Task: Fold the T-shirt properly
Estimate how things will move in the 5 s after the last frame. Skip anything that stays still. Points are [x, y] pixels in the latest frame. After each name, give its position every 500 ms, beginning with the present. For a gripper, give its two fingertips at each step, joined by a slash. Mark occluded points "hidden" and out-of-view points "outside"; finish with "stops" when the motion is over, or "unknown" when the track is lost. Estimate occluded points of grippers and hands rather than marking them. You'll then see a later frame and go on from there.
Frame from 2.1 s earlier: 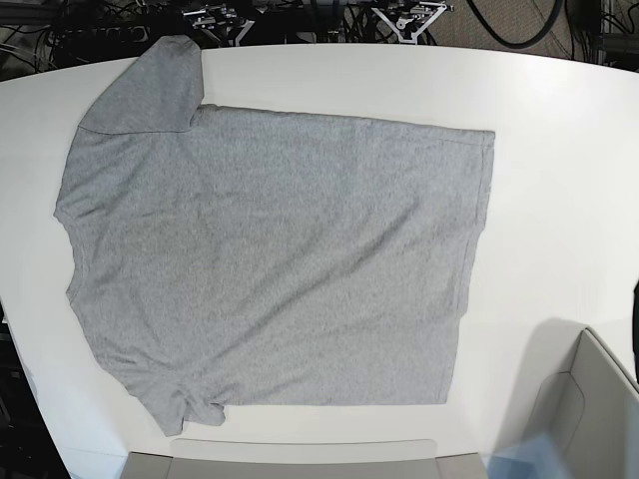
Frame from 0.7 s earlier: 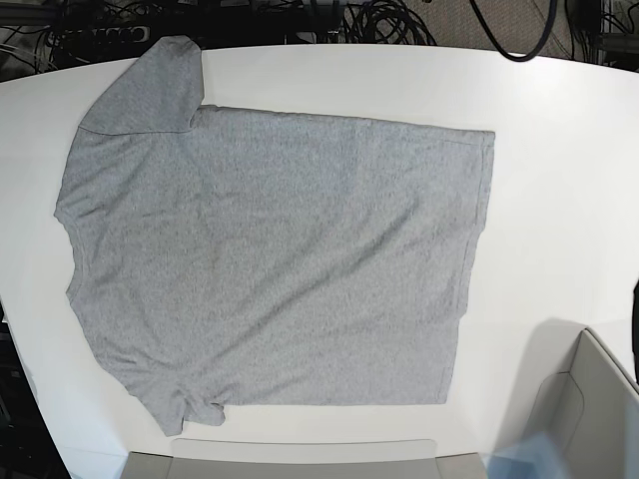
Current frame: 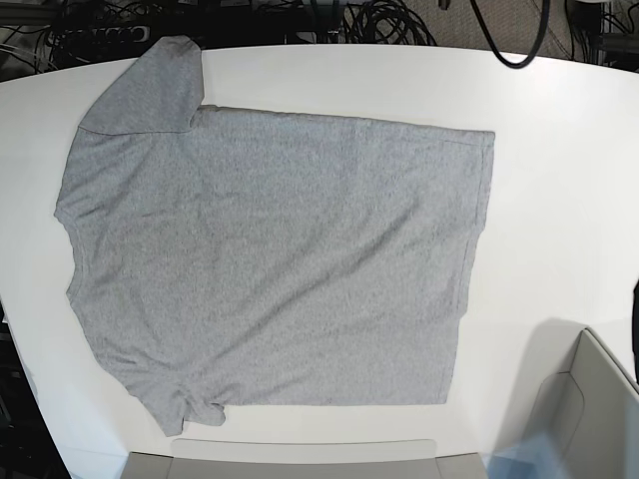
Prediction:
grey T-shirt: [265, 251] [265, 251] [265, 251] [265, 251] [265, 251] [265, 252] [265, 252] [265, 252] [265, 252] [265, 252] [272, 236]
robot's left gripper: outside [456, 5]/[446, 4] [456, 5]/[446, 4] [456, 5]/[446, 4] [457, 5]/[446, 4] outside [479, 14]/[460, 12] [467, 101]/[453, 101] [490, 114]/[479, 119] [481, 132]/[470, 137] [465, 140]/[464, 140]
robot's right gripper: outside [133, 30]/[116, 28] [97, 52]/[84, 46] [130, 81]/[118, 73] [119, 102]/[109, 91] [176, 93]/[163, 86] [177, 95]/[164, 89] [174, 96]/[160, 90] [161, 98]/[147, 92] [161, 98]/[147, 92] [152, 93]/[152, 93]

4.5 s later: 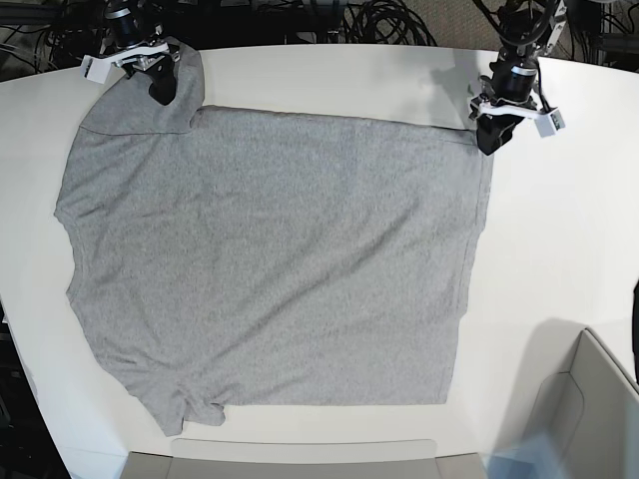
grey T-shirt: [265, 252] [272, 236] [279, 219] [287, 211] [284, 230] [280, 255] [283, 264] [284, 268] stops
robot's left gripper: [481, 132]/[470, 137] [465, 140]/[464, 140] [488, 106]/[487, 107] [489, 101]/[488, 101] [486, 144]/[485, 144] [495, 203]/[494, 204] [504, 220]/[503, 221] [508, 235]/[507, 235] [495, 250]/[494, 251] [498, 250]/[486, 260] [482, 225]/[468, 233]
robot's right gripper: [161, 98]/[147, 92] [152, 93]/[152, 93] [134, 64]/[133, 64] [128, 83]/[128, 83] [112, 125]/[111, 124] [109, 181]/[109, 181] [131, 220]/[130, 220] [131, 235]/[131, 235] [122, 248]/[121, 248] [126, 262]/[107, 260] [87, 198]/[69, 197]

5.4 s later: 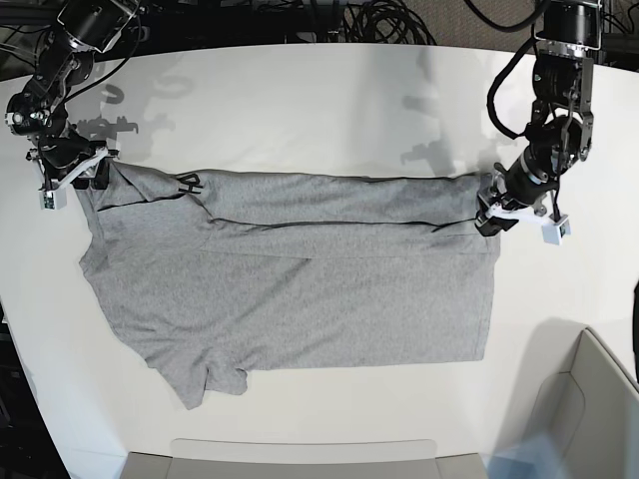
grey T-shirt: [281, 270] [281, 270] [281, 270] [288, 264] [301, 243] [321, 215] stops
robot's left gripper: [482, 219]/[468, 226] [500, 205]/[483, 211] [480, 191]/[464, 195] [488, 184]/[487, 184] [504, 142]/[502, 143] [526, 110]/[524, 110] [542, 111]/[525, 116] [540, 120]/[521, 125] [541, 141]/[521, 144] [512, 175]/[492, 179] [505, 174]/[485, 176]
robot's right gripper: [103, 182]/[87, 181] [103, 182]/[87, 181] [103, 182]/[87, 181] [88, 185]/[85, 185] [91, 165]/[88, 165] [113, 136]/[110, 136] [116, 132]/[104, 133] [101, 134]/[80, 137] [89, 177]/[67, 180] [147, 267]/[127, 271] [168, 260]/[149, 263]

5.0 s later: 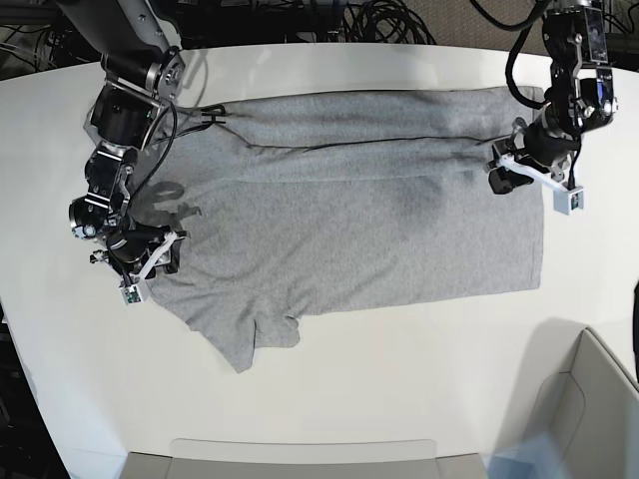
grey T-shirt: [319, 211] [318, 199] [316, 195] [316, 195] [316, 195] [316, 195] [316, 195] [316, 195] [316, 195] [315, 195] [311, 195]
robot's left gripper: [505, 174]/[485, 176] [505, 174]/[485, 177] [505, 172]/[485, 175] [502, 173]/[482, 176] [501, 173]/[481, 176] [508, 210]/[488, 214] [542, 279]/[523, 283] [523, 272]/[505, 275] [499, 274]/[491, 275] [495, 274]/[493, 274] [522, 273]/[520, 273]
robot's right gripper: [168, 260]/[149, 263] [158, 212]/[139, 218] [163, 298]/[143, 303] [191, 304]/[173, 306] [180, 317]/[162, 318] [215, 305]/[197, 307] [214, 304]/[196, 306] [212, 304]/[195, 305] [210, 304]/[199, 305] [203, 313]/[202, 313] [189, 322]/[188, 323]

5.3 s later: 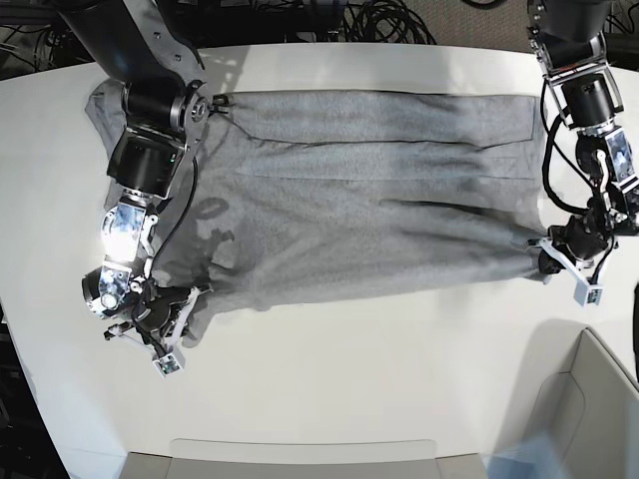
grey T-shirt: [309, 196] [308, 181] [307, 167] [307, 153] [303, 148] [301, 145] [299, 142] [303, 148] [309, 159] [344, 166] [366, 172]
robot's left gripper: [534, 261]/[532, 260] [535, 220]/[533, 220] [540, 182]/[538, 181] [539, 160]/[537, 159] [533, 151]/[531, 150] [531, 135]/[529, 134] [543, 133]/[523, 126] [535, 127]/[515, 119] [505, 134]/[501, 132] [564, 146]/[561, 146] [585, 143]/[582, 143]
robot's right gripper: [177, 326]/[175, 327] [152, 281]/[150, 282] [126, 243]/[124, 244] [124, 203]/[123, 204] [106, 171]/[105, 172] [110, 153]/[109, 153] [115, 156]/[113, 157] [116, 155]/[114, 155] [116, 159]/[114, 159] [130, 174]/[128, 175] [121, 165]/[121, 165]

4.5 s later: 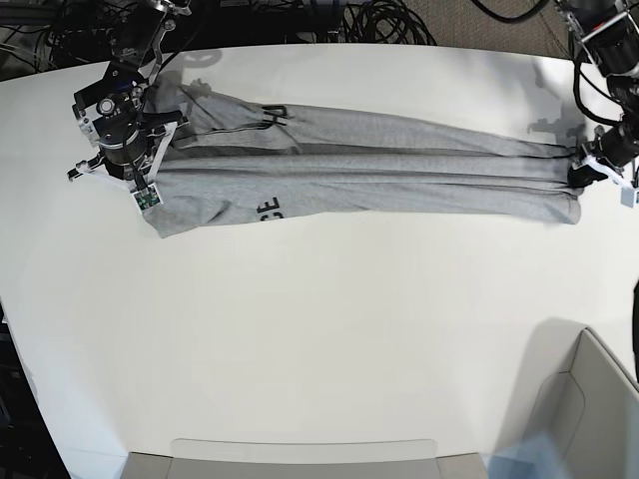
grey T-shirt: [344, 166] [366, 172] [378, 159] [362, 159] [354, 160] [350, 160] stops
robot's left gripper: [564, 146]/[561, 146] [585, 143]/[582, 143] [607, 152]/[604, 152] [567, 163]/[564, 162] [474, 146]/[471, 145] [441, 143]/[438, 141] [423, 144]/[419, 142] [409, 149]/[391, 138] [455, 156]/[445, 151] [453, 130]/[448, 128] [453, 131]/[448, 129]
robot's right gripper: [130, 174]/[128, 175] [121, 165]/[121, 165] [124, 168]/[123, 168] [129, 163]/[129, 163] [129, 164]/[129, 164] [130, 163]/[129, 164] [135, 161]/[134, 162] [135, 162]/[134, 162] [135, 164]/[134, 164] [156, 197]/[131, 204] [216, 175]/[193, 180]

